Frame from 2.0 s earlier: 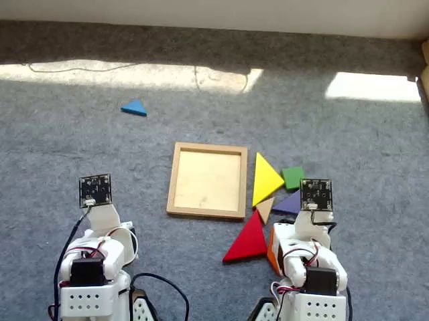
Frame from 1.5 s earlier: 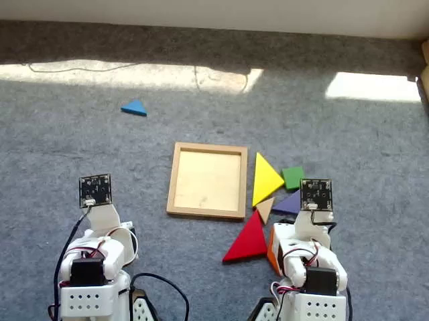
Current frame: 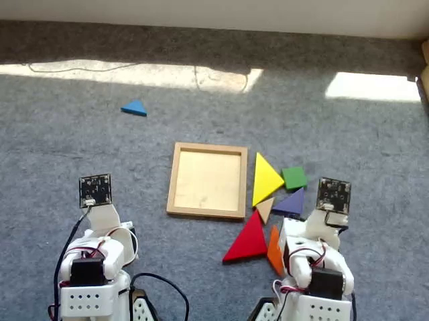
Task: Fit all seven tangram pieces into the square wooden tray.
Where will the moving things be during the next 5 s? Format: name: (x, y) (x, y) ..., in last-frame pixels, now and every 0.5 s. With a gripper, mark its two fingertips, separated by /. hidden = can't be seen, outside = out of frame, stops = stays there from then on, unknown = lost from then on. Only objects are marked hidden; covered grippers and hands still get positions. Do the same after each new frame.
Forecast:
green square: (294, 177) (294, 177) hidden hidden hidden hidden (310, 170) stops
right gripper: (298, 223)/(306, 225) (285, 200)/(296, 202) (265, 182)/(283, 185) (259, 176)/(286, 180) (260, 177)/(289, 179) (260, 179)/(293, 179) (257, 182)/(294, 179) (255, 183)/(292, 179) (255, 183)/(290, 179) (255, 181)/(287, 177) (256, 178)/(284, 175)

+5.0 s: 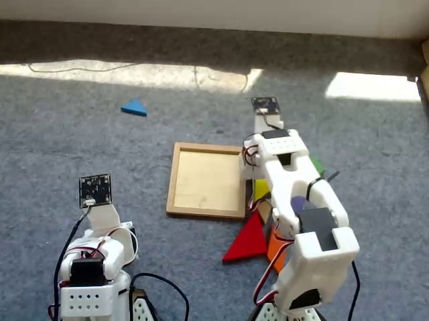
yellow large triangle: (266, 179) (266, 179) (265, 180) (266, 180) (267, 179) (266, 179) (264, 174) (265, 164) (268, 166) (273, 166) (274, 166)
right gripper: (256, 178)/(284, 175) (261, 171)/(286, 169) (255, 181)/(288, 179) (254, 184)/(289, 181) (252, 186)/(289, 183) (252, 184)/(286, 179) (254, 177)/(284, 172) (240, 168)/(269, 164) (230, 170)/(259, 166) (257, 165)/(286, 156) (260, 165)/(290, 155)

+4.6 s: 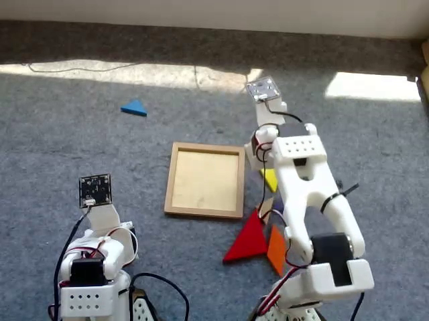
yellow large triangle: (274, 166) (274, 166) (274, 167) (275, 170) (274, 175) (273, 176) (273, 176) (271, 176) (270, 177) stops
right gripper: (262, 164)/(291, 154) (259, 166)/(290, 155) (256, 167)/(289, 156) (257, 168)/(291, 157) (259, 173)/(292, 163) (259, 184)/(293, 177) (258, 188)/(290, 177) (257, 186)/(288, 175) (257, 181)/(287, 170) (258, 171)/(287, 162) (257, 175)/(286, 164)

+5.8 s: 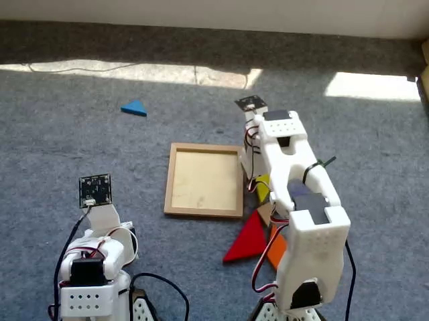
yellow large triangle: (267, 177) hidden (261, 165) (257, 170) (253, 175) (240, 184) (231, 191) (220, 196) (209, 198) (205, 199) (205, 199)
right gripper: (255, 182)/(286, 169) (257, 177)/(280, 165) (239, 171)/(263, 159) (251, 174)/(271, 165) (263, 176)/(278, 171) (255, 176)/(267, 172) (236, 187)/(246, 181) (230, 196)/(239, 190) (216, 202)/(224, 196) (215, 210)/(223, 204) (217, 205)/(225, 199)

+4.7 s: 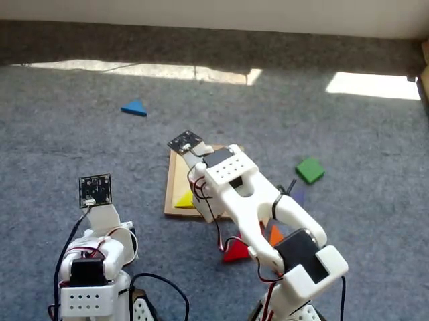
red large triangle: (249, 241) (249, 241) (249, 241) (249, 241) (249, 241) (251, 245) (258, 255) (261, 260) (260, 262) (264, 256) (271, 231)
orange parallelogram: (276, 249) (276, 249) (276, 249) (276, 249) hidden hidden (286, 253) (287, 254) (288, 256) (295, 254) hidden
right gripper: (218, 213)/(226, 207) (217, 199)/(225, 194) (231, 203)/(239, 198) (246, 207)/(254, 203) (244, 227)/(254, 224) (246, 240)/(256, 237) (257, 237)/(269, 233) (259, 244)/(275, 236) (255, 257)/(277, 244) (259, 265)/(284, 250) (266, 242)/(289, 230)

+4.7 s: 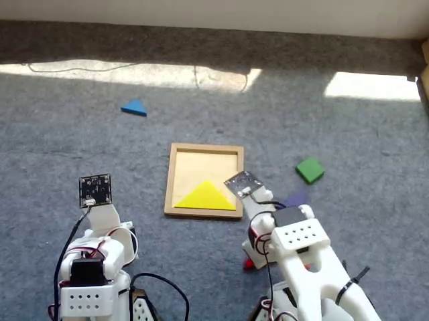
red large triangle: (269, 251) (273, 218) (278, 192) (282, 188) (283, 187) (284, 184) (288, 183) (292, 183) (293, 183) (290, 180) (286, 179)
purple medium triangle: (297, 204) hidden hidden hidden hidden hidden hidden hidden (318, 189) stops
orange parallelogram: (300, 252) hidden hidden hidden (300, 243) stops
right gripper: (263, 261)/(287, 247) (267, 229)/(291, 218) (270, 202)/(295, 195) (269, 193)/(296, 197) (270, 184)/(297, 192) (271, 179)/(300, 186) (275, 179)/(304, 184) (277, 184)/(308, 187) (273, 187)/(308, 187) (268, 185)/(306, 182) (269, 190)/(304, 185)

